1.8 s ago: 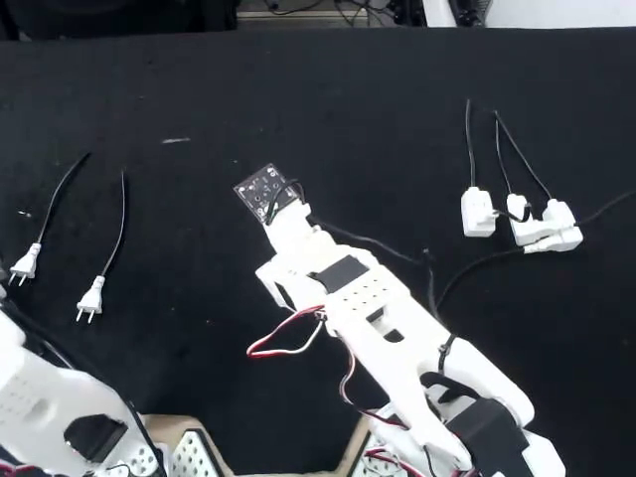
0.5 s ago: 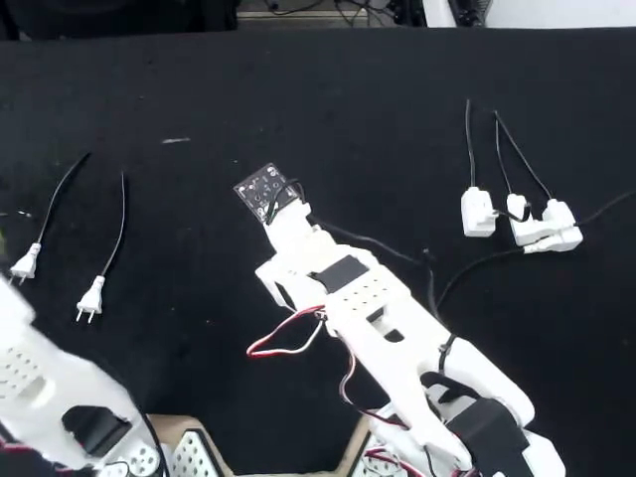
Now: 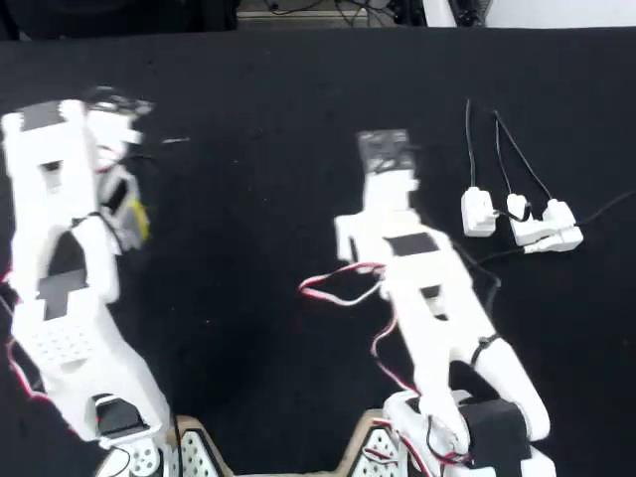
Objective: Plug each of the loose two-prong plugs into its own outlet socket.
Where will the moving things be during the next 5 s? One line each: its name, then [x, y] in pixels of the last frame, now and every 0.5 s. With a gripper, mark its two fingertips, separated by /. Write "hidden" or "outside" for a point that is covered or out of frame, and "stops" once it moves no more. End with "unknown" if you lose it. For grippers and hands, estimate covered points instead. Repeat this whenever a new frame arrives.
white outlet socket with black cord: hidden [225, 284] [238, 305] [243, 301] [238, 296] [234, 291] [234, 291] [245, 298] stops
left gripper: [142, 241]/[133, 248] [241, 291]/[230, 292] [256, 315]/[234, 311] [227, 308]/[216, 313] [206, 304]/[196, 309] [186, 299]/[176, 304] [211, 284]/[198, 290] [225, 281]/[212, 289] [140, 252]/[113, 262] [125, 260]/[87, 273] [117, 278]/[89, 288]
right gripper: [378, 229]/[368, 232] [388, 222]/[378, 225] stops

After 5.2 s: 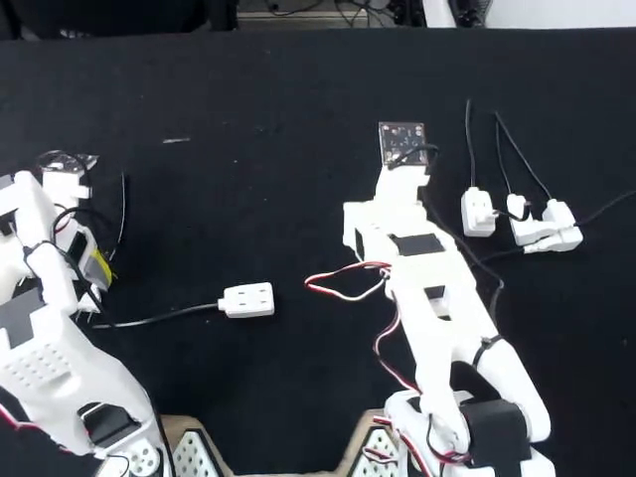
white two-prong plug with black cord: [89, 297] [82, 288] [102, 278] [215, 267] [290, 247] [298, 239] [294, 244] stops
left gripper: [111, 285]/[90, 293] [98, 285]/[85, 290] [115, 279]/[105, 284] [227, 270]/[217, 271] [303, 254]/[289, 253] [285, 251]/[270, 252] [237, 261]/[222, 266] [199, 270]/[184, 276] stops
right gripper: [388, 220]/[378, 223] [388, 220]/[378, 223] [388, 220]/[378, 223] [405, 217]/[396, 218] [417, 215]/[407, 216] [400, 218]/[390, 221] [372, 225]/[362, 229] [351, 227]/[338, 232] [363, 212]/[338, 214] [367, 209]/[339, 208] [353, 214]/[333, 215]

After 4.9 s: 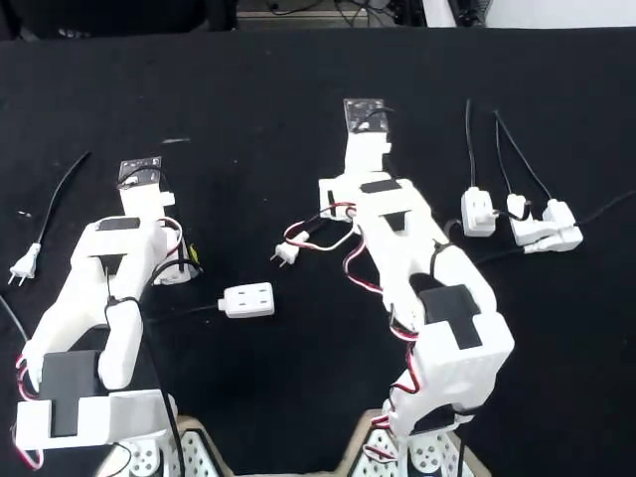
white two-prong plug with black cord: [291, 248] [291, 248] [294, 261] [314, 296] [326, 315] [325, 316] [316, 316] [300, 315] [290, 314] [296, 312] [296, 312]
right gripper: [355, 214]/[333, 214] [344, 217]/[336, 219] [324, 233]/[317, 237] [331, 258]/[325, 265] [336, 271]/[328, 282] [327, 278]/[314, 294] [319, 286]/[305, 303] [311, 295]/[299, 312] [318, 289]/[306, 304] [369, 227]/[352, 239] [366, 219]/[355, 226]

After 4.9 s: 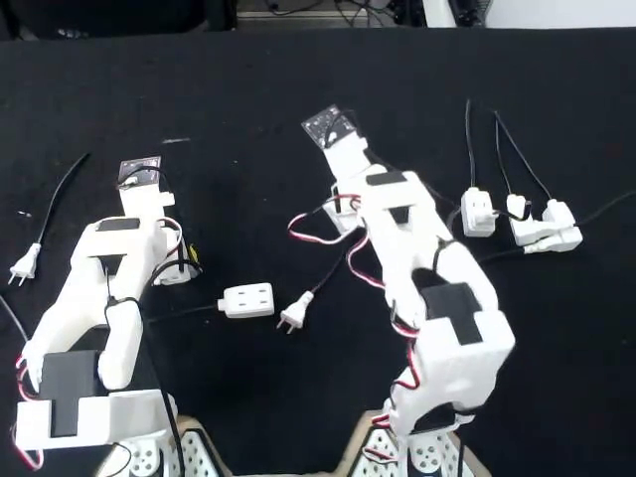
white two-prong plug with black cord: [296, 312] [295, 313] [295, 315] [297, 318] [297, 318] [297, 318] [297, 318] [297, 318] [295, 315] [331, 318] [339, 319]
right gripper: [361, 215]/[349, 222] [388, 237]/[379, 244] [415, 259]/[408, 267] [421, 280]/[412, 293] [352, 299]/[342, 320] [309, 309]/[302, 331] [305, 311]/[300, 333] [301, 312]/[298, 329] [301, 309]/[297, 325] [338, 312]/[331, 327] [346, 314]/[339, 329]

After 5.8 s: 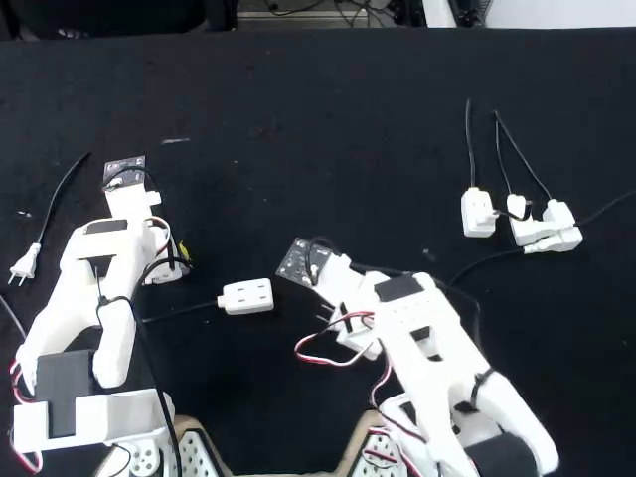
white two-prong plug with black cord: [340, 320] [295, 292] [259, 270] hidden hidden hidden hidden hidden hidden hidden hidden
left gripper: [191, 266]/[177, 275] [184, 261]/[160, 270] [179, 256]/[148, 265] [187, 252]/[151, 259] [195, 248]/[153, 254] [204, 252]/[162, 257] [213, 257]/[171, 263] [222, 262]/[181, 268] stops
right gripper: [348, 316]/[340, 331] [304, 288]/[295, 302] [267, 268]/[258, 281] [258, 279]/[249, 292] [249, 290]/[240, 302] stops

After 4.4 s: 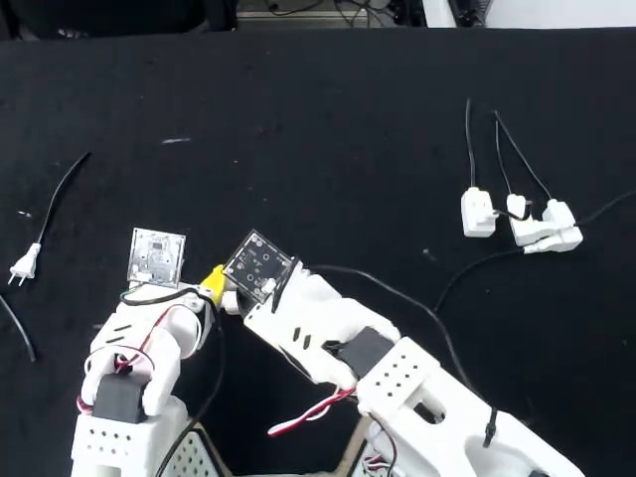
white outlet socket with black cord: [246, 297] [246, 297] [246, 297] [246, 297] [246, 297] [246, 297] [246, 297] hidden hidden hidden [286, 327]
left gripper: [223, 265]/[183, 271] [223, 265]/[183, 271] [224, 264]/[184, 271] [225, 263]/[185, 270] [228, 269]/[186, 274] [225, 272]/[186, 277] [221, 275]/[185, 280] [235, 286]/[204, 290] [252, 299]/[228, 302] [256, 307]/[238, 310] [209, 300]/[192, 306]
right gripper: [248, 287]/[240, 299] [248, 287]/[240, 299] [248, 287]/[240, 299] [248, 287]/[240, 299] [256, 278]/[247, 291] [277, 271]/[268, 284] [299, 264]/[291, 278] [314, 277]/[307, 293] [325, 296]/[322, 312] [335, 311]/[333, 327] [332, 308]/[332, 325]

